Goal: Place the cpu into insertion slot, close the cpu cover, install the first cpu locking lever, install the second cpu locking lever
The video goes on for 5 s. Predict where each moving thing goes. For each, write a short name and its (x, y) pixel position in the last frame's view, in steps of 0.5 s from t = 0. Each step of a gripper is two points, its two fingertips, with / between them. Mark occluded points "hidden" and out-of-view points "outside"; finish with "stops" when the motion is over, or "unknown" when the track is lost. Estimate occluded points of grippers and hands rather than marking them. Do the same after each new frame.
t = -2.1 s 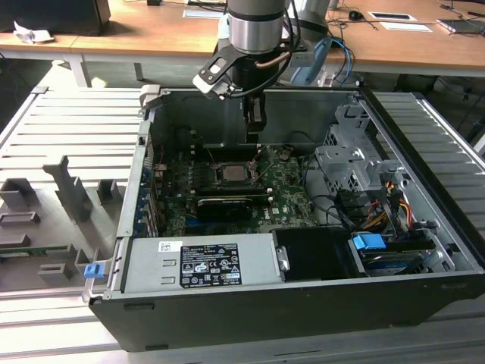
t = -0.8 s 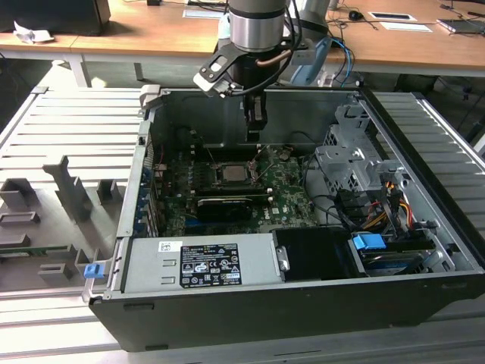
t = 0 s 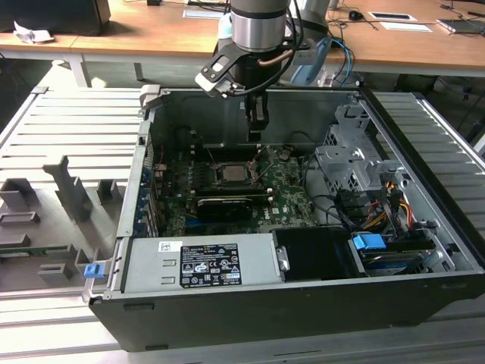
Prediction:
gripper: (254, 143)/(254, 143) (256, 143)/(256, 143) (260, 143)/(260, 143) (263, 143)/(263, 143) (265, 143)/(265, 143) (267, 143)/(267, 143) (269, 143)/(269, 142) (270, 143)/(270, 142) (271, 143)/(271, 142) stops

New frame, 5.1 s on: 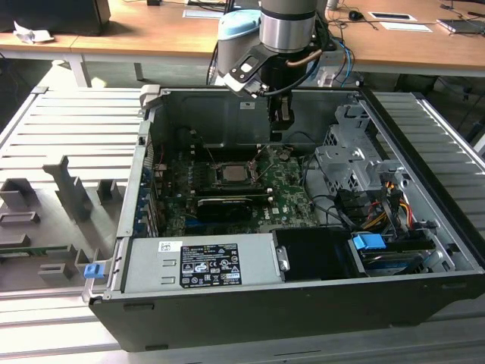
gripper: (275, 143)/(275, 142) (277, 143)/(277, 142) (279, 143)/(279, 143) (279, 147)/(279, 146) (283, 151)/(283, 151) (282, 156)/(282, 155) (278, 158)/(278, 158) (275, 158)/(275, 158) (273, 158)/(273, 158) stops

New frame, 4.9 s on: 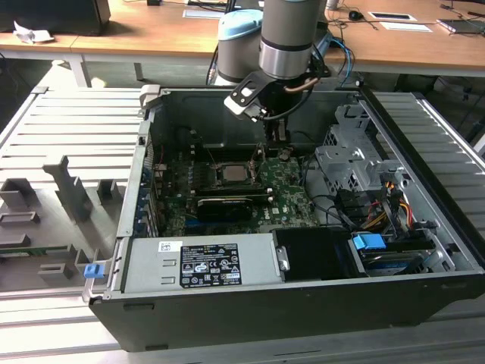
metal cpu socket cover: (257, 162) (256, 161) (256, 161) (255, 161) (255, 161) (254, 161) (254, 161) (254, 161) (252, 161) (246, 165) (236, 173)
gripper: (271, 158)/(271, 158) (270, 158)/(270, 158) (269, 158)/(269, 158) (269, 159)/(268, 158) (268, 159)/(268, 158) (267, 159)/(267, 158) (266, 159)/(266, 158) (266, 159)/(266, 158) (264, 159)/(264, 158) (260, 159)/(260, 159) (258, 160)/(258, 160)

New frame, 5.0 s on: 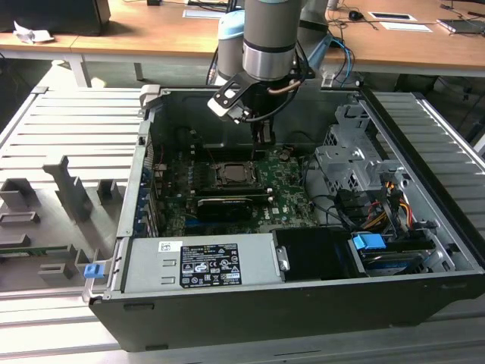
gripper: (258, 160)/(258, 160) (255, 164)/(255, 164) (248, 166)/(248, 165) (241, 166)/(241, 166) (237, 166)/(237, 166) (233, 166)/(233, 166) (232, 166)/(232, 166) (232, 166)/(232, 165) stops

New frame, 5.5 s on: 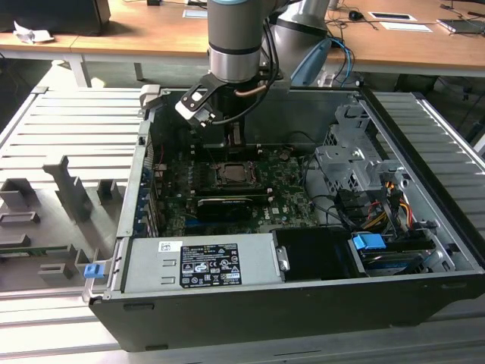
gripper: (232, 162)/(232, 162) (232, 162)/(232, 162) (232, 161)/(232, 161) (232, 161)/(232, 160) (232, 160)/(232, 160) (232, 160)/(232, 159) (233, 159)/(233, 159) (233, 157)/(233, 157) (233, 156)/(233, 155) (233, 152)/(233, 152) (233, 151)/(233, 151)

